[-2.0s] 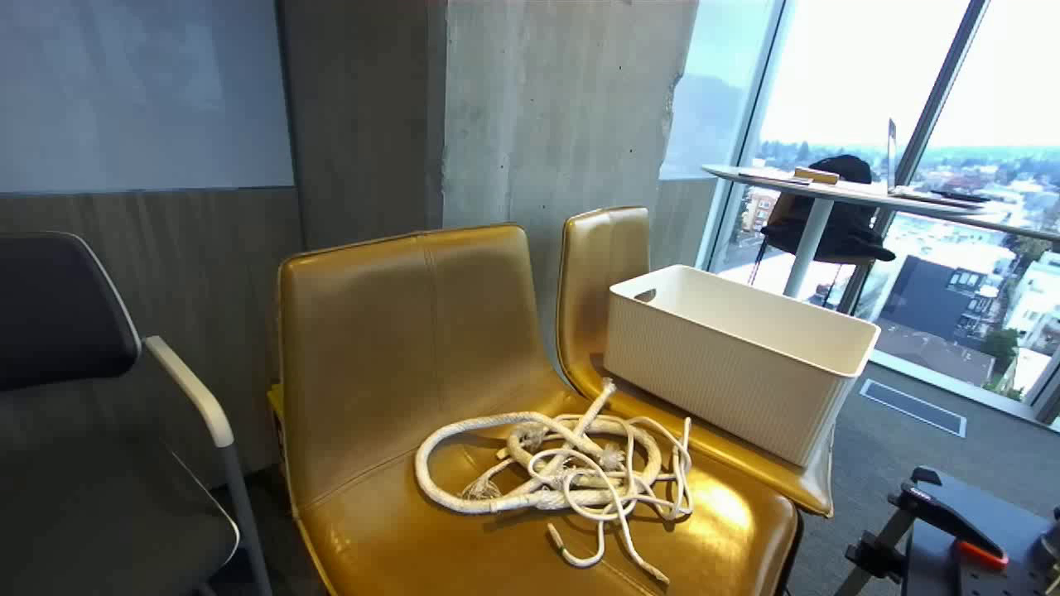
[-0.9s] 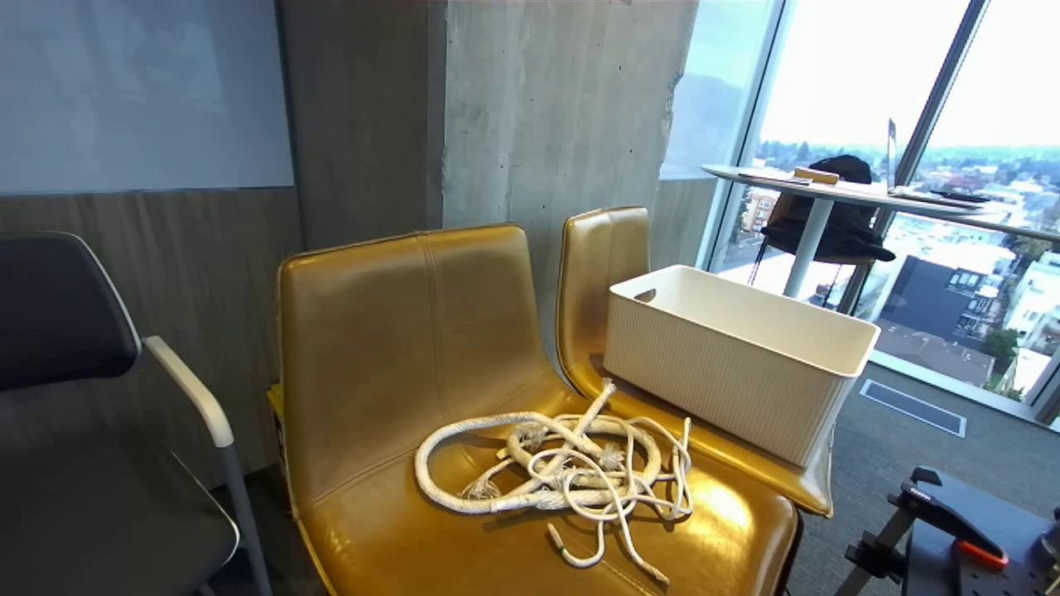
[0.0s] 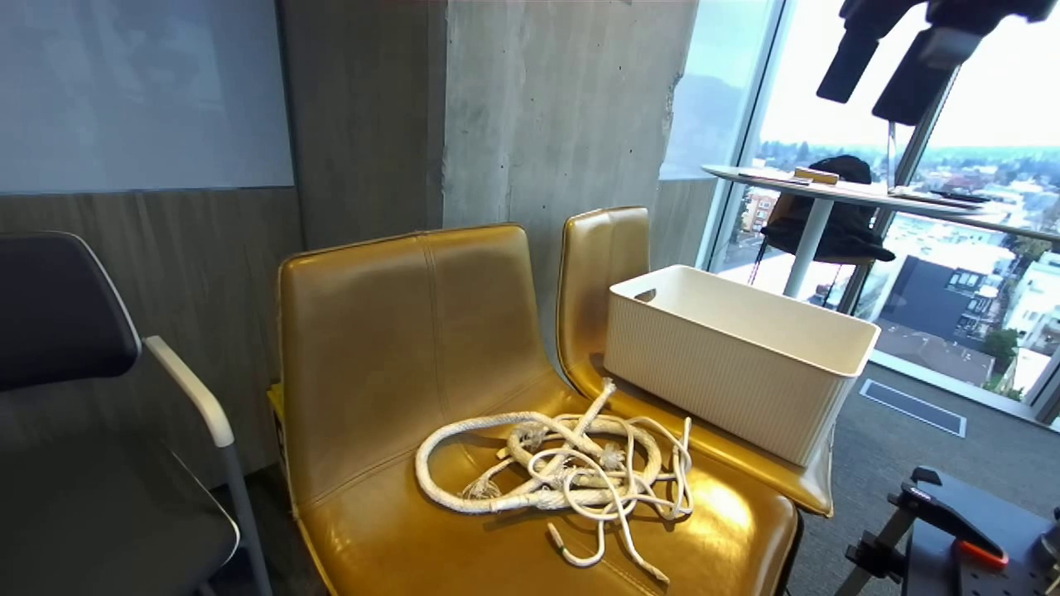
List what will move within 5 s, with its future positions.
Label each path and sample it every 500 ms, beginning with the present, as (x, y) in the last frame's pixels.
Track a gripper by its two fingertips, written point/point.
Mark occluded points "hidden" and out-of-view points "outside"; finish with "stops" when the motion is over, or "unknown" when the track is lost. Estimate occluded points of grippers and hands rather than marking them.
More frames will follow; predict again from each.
bundle of white ropes: (560, 472) (560, 472) (560, 472) (560, 472) (556, 478) (523, 506) (499, 509) (539, 405) (618, 277) (697, 163) (781, 110)
gripper: (830, 99)/(885, 120) (645, 199)/(663, 239) (589, 319)/(602, 366) (574, 406)/(589, 458) (562, 453)/(576, 506) (544, 497)/(551, 525) (530, 482)/(532, 493) (563, 293)/(565, 302) (654, 88)/(655, 94) outside outside

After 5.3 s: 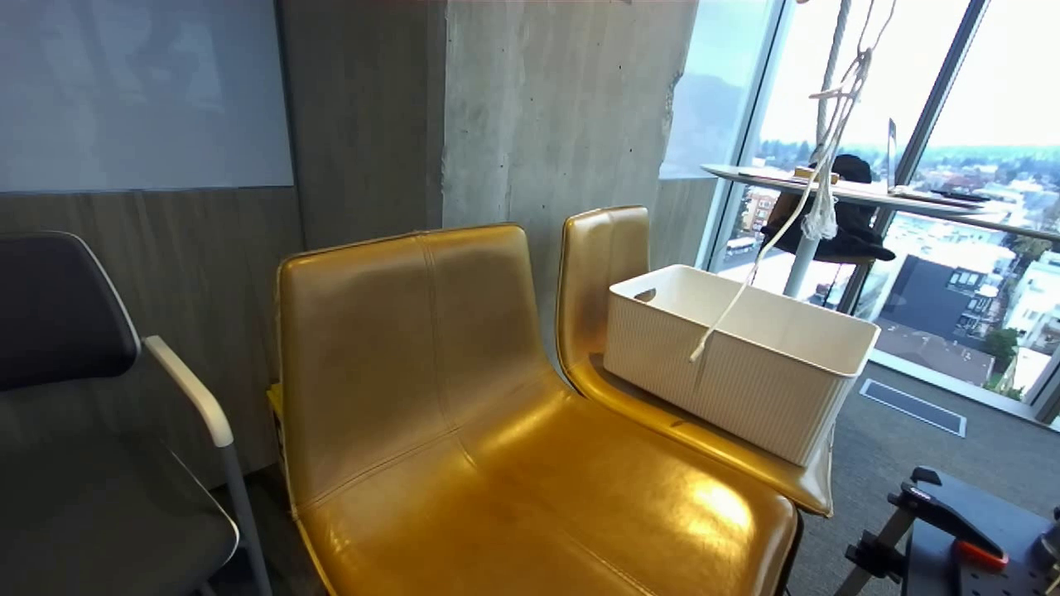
bundle of white ropes: (836, 74) (841, 66) (836, 66) (799, 93) (766, 123) (741, 162) (715, 205) (699, 248) (694, 273) (703, 288) (720, 298)
gripper: outside outside outside outside outside (794, 38)/(795, 40) (757, 129)/(758, 131) (730, 185)/(731, 186) (718, 215)/(718, 217) (718, 250)/(719, 252) (748, 256)/(750, 258)

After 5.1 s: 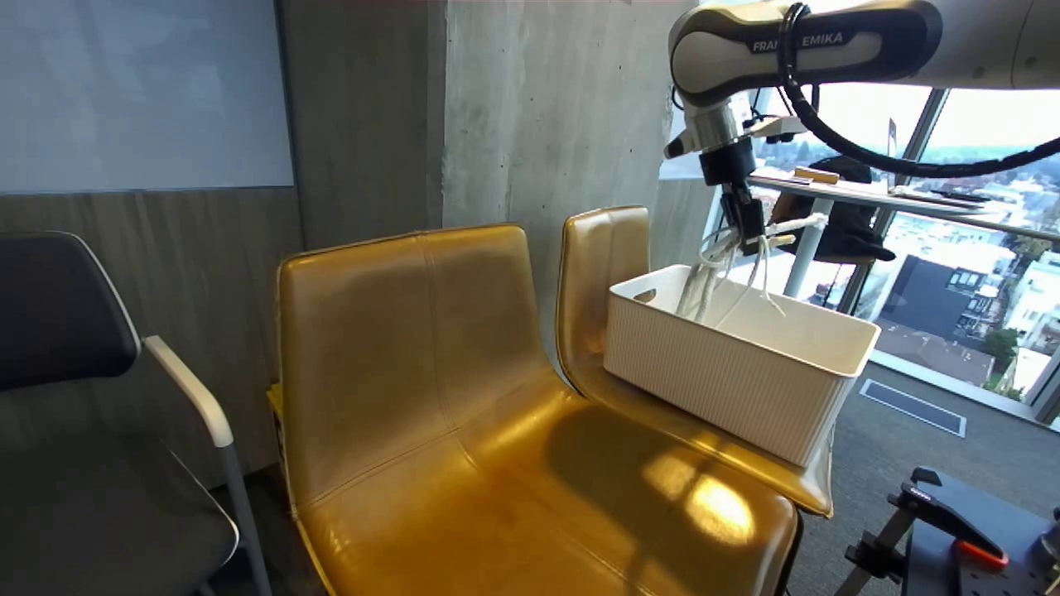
bundle of white ropes: (722, 300) (740, 299) (764, 296) (788, 284) (809, 283) (828, 278) (829, 264) (809, 267) (792, 293) (804, 334) (792, 319)
gripper: (752, 254)/(754, 256) (775, 247)/(778, 248) (807, 242)/(811, 243) (844, 219)/(848, 219) (877, 202)/(881, 201) (928, 174)/(933, 173) (907, 154)/(911, 154) (857, 155)/(859, 158) (845, 214)/(844, 218) (889, 309)/(888, 315) (855, 250)/(853, 256)

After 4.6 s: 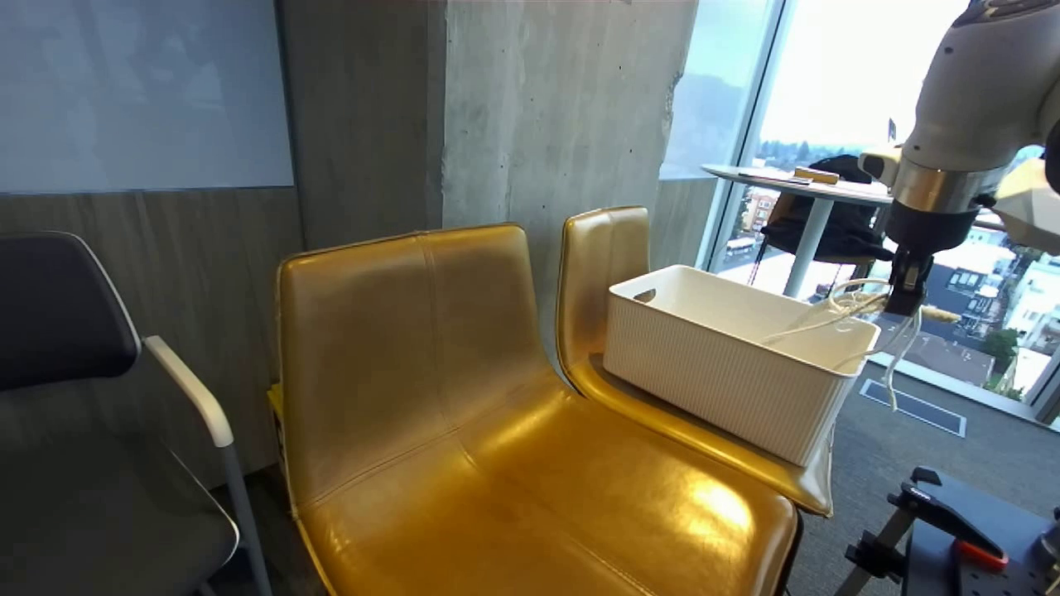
bundle of white ropes: (807, 343) (787, 316) (747, 339) (743, 348) (738, 357) (735, 363) hidden hidden hidden (714, 333) (701, 288)
gripper: (893, 305)/(891, 312) (838, 247)/(836, 253) (767, 283)/(762, 293) (744, 251)/(731, 274) (754, 281)/(747, 308) (744, 358)/(744, 389) (738, 371)/(738, 401) (728, 386)/(729, 408) (729, 389)/(729, 394) (722, 338)/(722, 338) (739, 229)/(739, 229)

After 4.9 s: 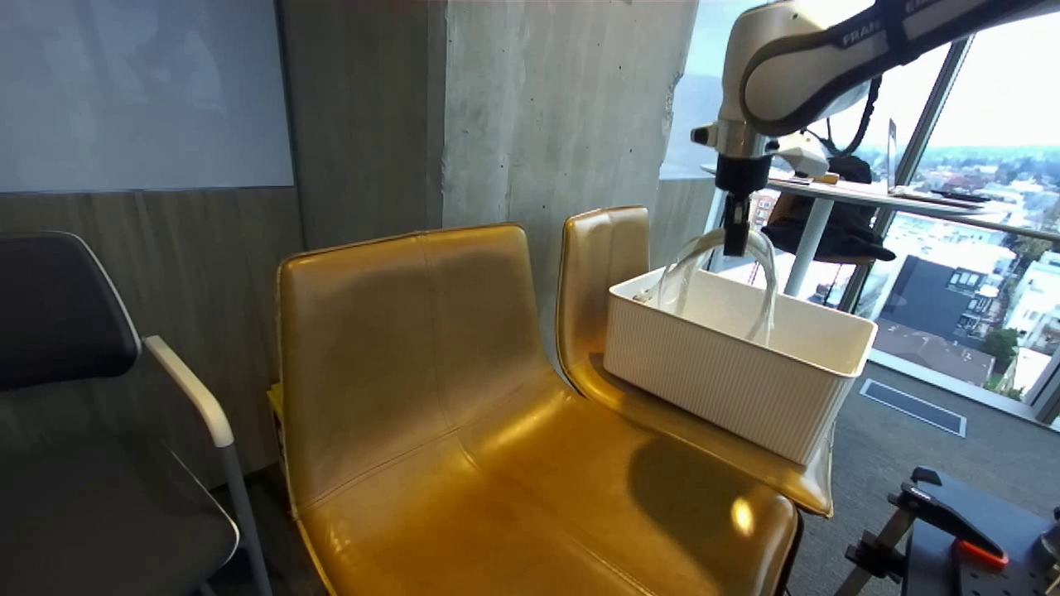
bundle of white ropes: (712, 301) (670, 250) (628, 199) (571, 180) (487, 225) (447, 250) (457, 253) (467, 256) (514, 250) (528, 289) (557, 316)
gripper: (730, 260)/(730, 260) (759, 130)/(759, 130) outside outside (509, 77)/(509, 77) (303, 91)/(303, 91) (243, 101)/(243, 101) (481, 30)/(481, 30) (562, 54)/(562, 54) (573, 110)/(573, 110) (505, 174)/(505, 174)

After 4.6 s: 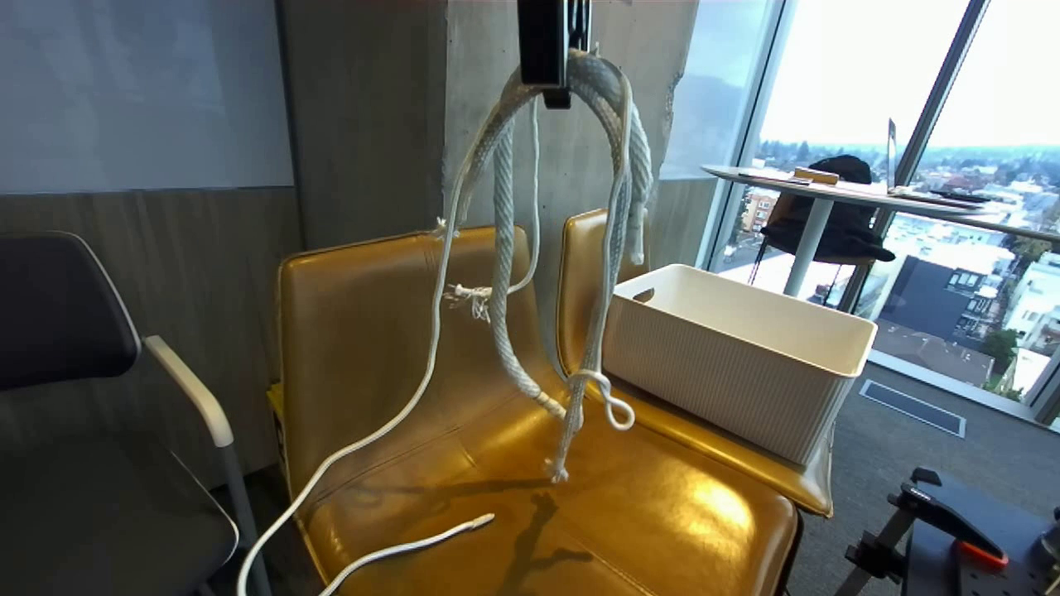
bundle of white ropes: (530, 298) (564, 320) (599, 343) (635, 359) (678, 352) (702, 364) (695, 406) (685, 395) (639, 368) (590, 381) (561, 444)
gripper: (560, 126)/(560, 126) (492, 182)/(492, 182) (553, 226)/(553, 226) (706, 201)/(706, 201) (770, 178)/(770, 178) (795, 204)/(795, 204) (783, 267)/(783, 267) (753, 273)/(753, 273) (684, 224)/(684, 224) (607, 258)/(607, 258) (605, 295)/(606, 307)

